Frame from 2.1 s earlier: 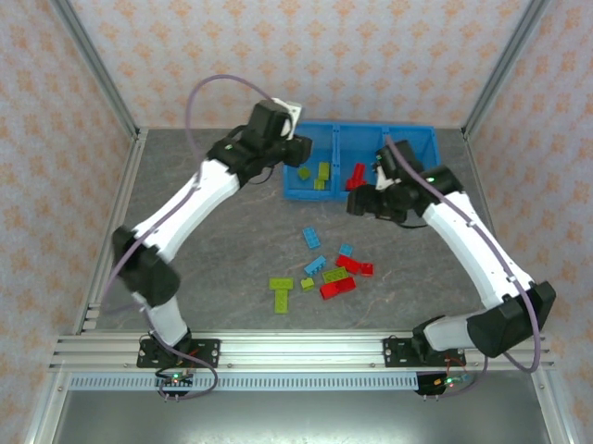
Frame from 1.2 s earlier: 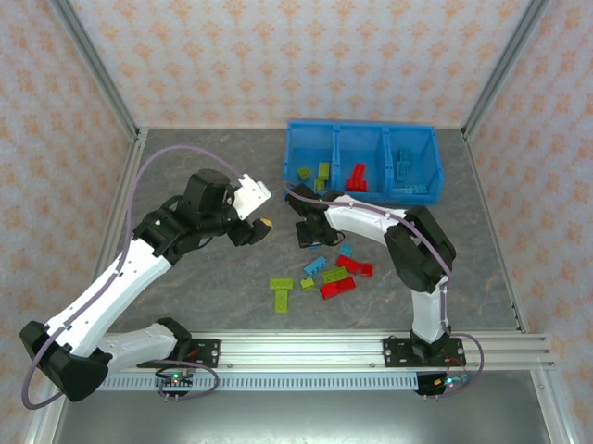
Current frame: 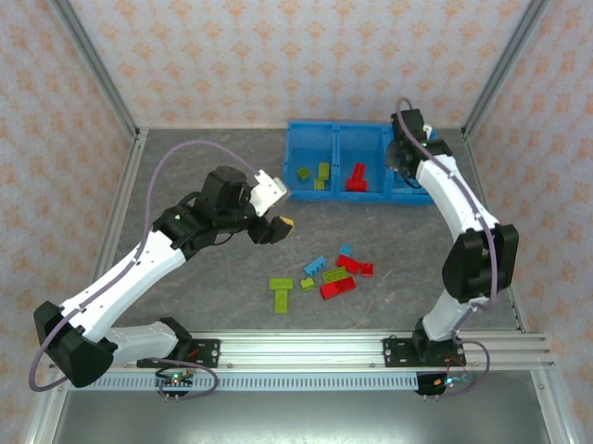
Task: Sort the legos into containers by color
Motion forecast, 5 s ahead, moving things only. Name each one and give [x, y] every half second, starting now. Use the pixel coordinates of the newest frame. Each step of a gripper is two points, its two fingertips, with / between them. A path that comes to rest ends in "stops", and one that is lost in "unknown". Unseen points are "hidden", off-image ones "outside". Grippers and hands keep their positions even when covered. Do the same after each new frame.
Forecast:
small green brick: [307, 283] [307, 283] [307, 283] [307, 283] hidden hidden hidden hidden hidden hidden [300, 168]
robot's left gripper: [277, 203]/[291, 222] [280, 207]/[294, 226] [296, 221]/[311, 240] [280, 256]/[296, 273] [300, 273]/[311, 288] [304, 281]/[308, 286] [307, 247]/[311, 251] [317, 149]/[323, 152] [306, 155]/[317, 159] [285, 152]/[297, 158] [282, 211]/[289, 223]
robot's right gripper: [396, 160]/[407, 163] [405, 160]/[419, 167] [406, 162]/[423, 173] [401, 190]/[421, 203] [395, 194]/[415, 207] [395, 195]/[416, 209] [367, 205]/[387, 215] [357, 208]/[377, 218] [358, 205]/[378, 216] [360, 234]/[382, 243] [358, 263]/[376, 267]

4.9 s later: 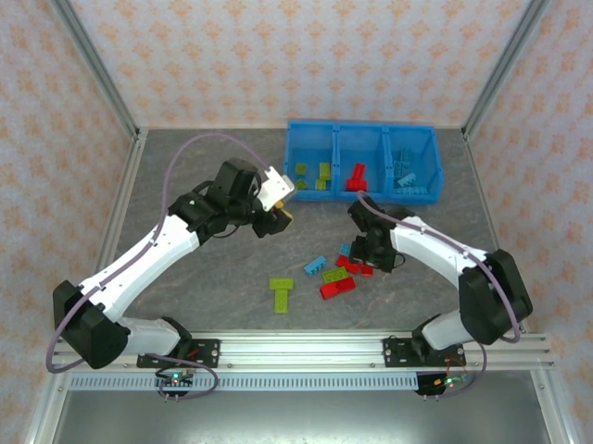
small red brick: [367, 269] [368, 270] hidden hidden [354, 173] stops
long blue brick: [315, 265] [315, 265] [315, 265] [315, 265] [315, 265] [315, 265] [315, 265] [315, 265] [316, 265] [321, 255] [340, 219]
robot's left gripper: [282, 205]/[290, 217] [282, 214]/[289, 227] [280, 217]/[289, 231] [282, 212]/[291, 227] [286, 217]/[295, 233] [303, 227]/[312, 243] [296, 225]/[304, 243] [272, 233]/[279, 256] [270, 234]/[278, 258] [271, 235]/[279, 259] [281, 227]/[293, 259]
robot's right gripper: [358, 261]/[378, 266] [362, 267]/[374, 270] [363, 267]/[373, 269] [359, 194]/[368, 197] [350, 162]/[362, 166] [357, 150]/[373, 155] [336, 214]/[355, 218] [304, 261]/[330, 262] [307, 267]/[327, 268] [318, 255]/[322, 255] [343, 207]/[348, 208]

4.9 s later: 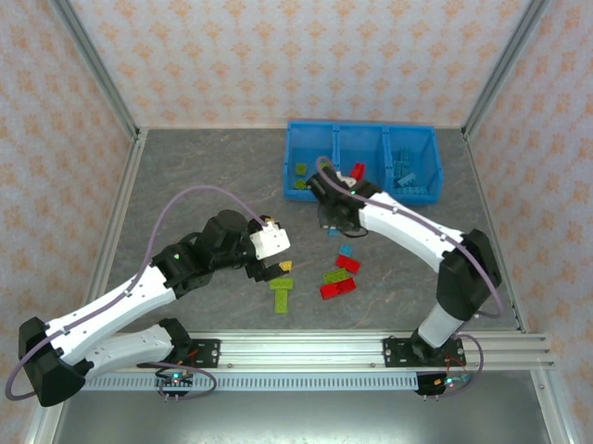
long blue brick: [333, 225] [369, 195] [406, 165] [411, 170] hidden hidden [413, 171] stops
long green brick: [281, 283] [281, 283] [281, 283] [281, 283] [281, 283] [277, 282] hidden hidden [304, 183] stops
robot's left gripper: [279, 229]/[290, 261] [285, 214]/[307, 245] [276, 212]/[304, 234] [265, 241]/[296, 251] [266, 280]/[298, 284] [268, 285]/[288, 287] [279, 224]/[299, 225] [300, 162]/[318, 161] [291, 150]/[315, 149] [260, 141]/[291, 143] [258, 207]/[282, 237]
robot's right gripper: [333, 219]/[338, 219] [410, 155]/[415, 158] [411, 149]/[423, 155] [403, 156]/[420, 167] [391, 189]/[415, 202] [385, 191]/[409, 203] [345, 225]/[368, 234] [345, 229]/[369, 239] [352, 228]/[376, 238] [348, 237]/[372, 247] [337, 247]/[355, 253]

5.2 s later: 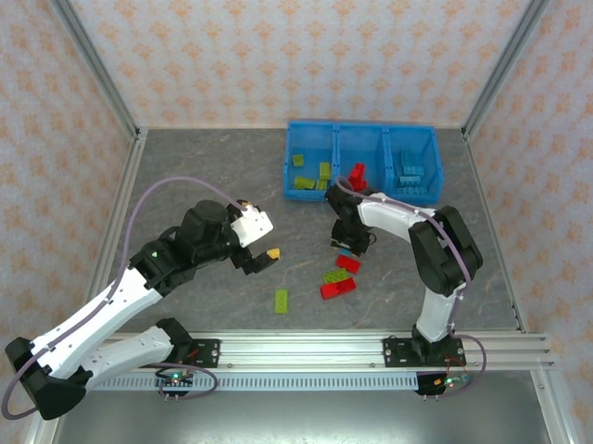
small blue brick: [346, 250] hidden hidden hidden [403, 175] hidden hidden hidden hidden hidden hidden
long green brick: [281, 301] [281, 301] [281, 301] [281, 301] [281, 301] [281, 301] [278, 299] [296, 223] [317, 159] [312, 170] [312, 169]
robot's left gripper: [257, 213]/[277, 248] [260, 219]/[277, 255] [257, 218]/[277, 252] [241, 220]/[272, 239] [267, 271]/[298, 278] [269, 291]/[290, 297] [275, 293]/[285, 295] [292, 214]/[302, 214] [308, 148]/[318, 148] [302, 155]/[317, 156] [292, 143]/[306, 144]
robot's right gripper: [341, 248]/[351, 252] [373, 188]/[381, 192] [406, 154]/[413, 160] [403, 146]/[415, 157] [401, 164]/[421, 182] [392, 183]/[414, 200] [391, 182]/[415, 199] [355, 216]/[382, 229] [358, 220]/[390, 237] [360, 220]/[391, 239] [350, 227]/[382, 243]

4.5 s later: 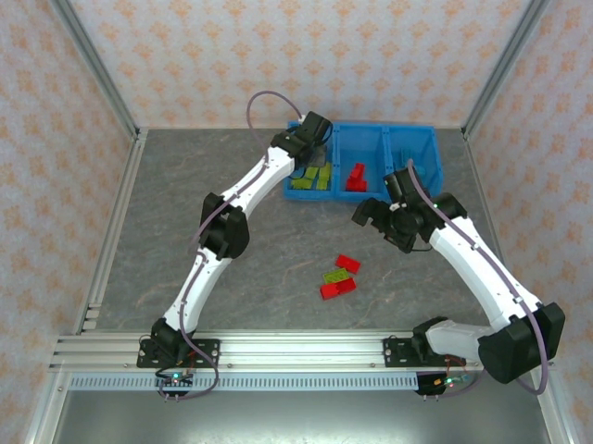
long green brick: [335, 276] [335, 276] [335, 276] [335, 276] hidden hidden hidden [300, 168] [296, 170] stops
robot's left gripper: [302, 155]/[317, 156] [293, 144]/[307, 145] [251, 172]/[273, 181] [248, 194]/[273, 222] [247, 232]/[256, 272] [253, 241]/[257, 281] [259, 223]/[270, 261] [257, 206]/[276, 241] [264, 201]/[284, 235] [272, 203]/[290, 237] [272, 206]/[290, 240]
robot's right gripper: [360, 220]/[391, 239] [351, 227]/[383, 243] [321, 270]/[353, 269] [320, 277]/[348, 274] [323, 277]/[343, 274] [311, 208]/[331, 206] [307, 152]/[325, 151] [297, 145]/[322, 143] [335, 169]/[365, 169] [334, 244]/[362, 239] [335, 267]/[358, 262]

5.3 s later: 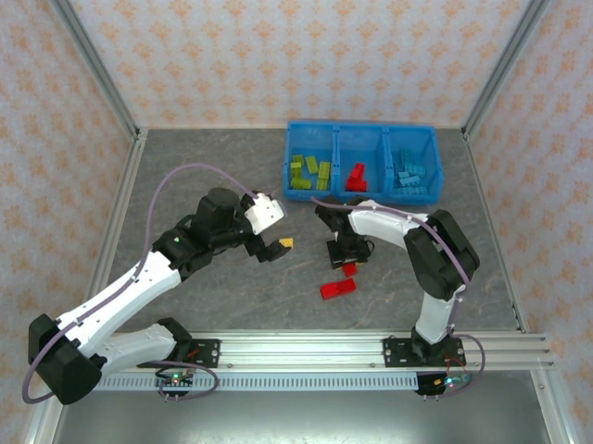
long red brick: [348, 264] hidden hidden [359, 159] [360, 154] [360, 154] [360, 154] [360, 154] [360, 154] [360, 154] hidden
robot's left gripper: [273, 205]/[291, 239] [272, 208]/[290, 241] [272, 207]/[291, 240] [290, 214]/[307, 247] [325, 259]/[331, 291] [336, 284]/[337, 307] [337, 281]/[339, 297] [324, 278]/[326, 302] [322, 284]/[323, 295] [333, 258]/[335, 268] [365, 164]/[371, 172]
robot's right gripper: [341, 266]/[355, 263] [354, 210]/[364, 211] [356, 148]/[366, 150] [356, 147]/[372, 150] [378, 145]/[406, 153] [377, 154]/[406, 160] [381, 152]/[411, 158] [382, 154]/[412, 161] [370, 199]/[400, 207] [379, 217]/[409, 230] [396, 199]/[424, 218]

